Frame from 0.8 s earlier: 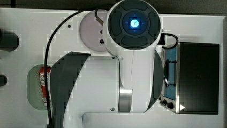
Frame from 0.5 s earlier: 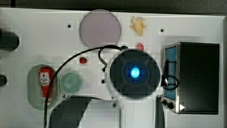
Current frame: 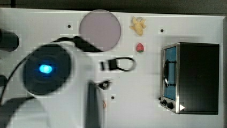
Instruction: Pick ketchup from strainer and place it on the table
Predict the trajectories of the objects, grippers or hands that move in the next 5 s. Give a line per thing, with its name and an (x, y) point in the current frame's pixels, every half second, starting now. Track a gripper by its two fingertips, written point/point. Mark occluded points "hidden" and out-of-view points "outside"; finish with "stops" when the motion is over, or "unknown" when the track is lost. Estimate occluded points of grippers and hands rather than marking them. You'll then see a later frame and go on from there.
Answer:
red ketchup bottle: hidden (46, 84) (46, 84) (46, 84) (46, 84) (46, 83) (47, 81) (49, 73) (52, 65) hidden (124, 70)
gripper: (102, 80)/(81, 66) (56, 79)/(35, 75) (34, 80)/(13, 80) (46, 82)/(29, 82) (51, 86)/(35, 85) (52, 83)/(41, 82) (53, 84)/(42, 83) (46, 80)/(33, 77) (69, 63)/(56, 59) (121, 63)/(111, 56) (134, 75)/(125, 67)

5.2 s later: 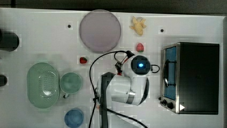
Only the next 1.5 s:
red ketchup bottle: (124, 70) hidden hidden (114, 75)
gripper: (129, 77)/(121, 71) (125, 82)/(112, 74) (129, 71)/(115, 61) (138, 63)/(119, 45)

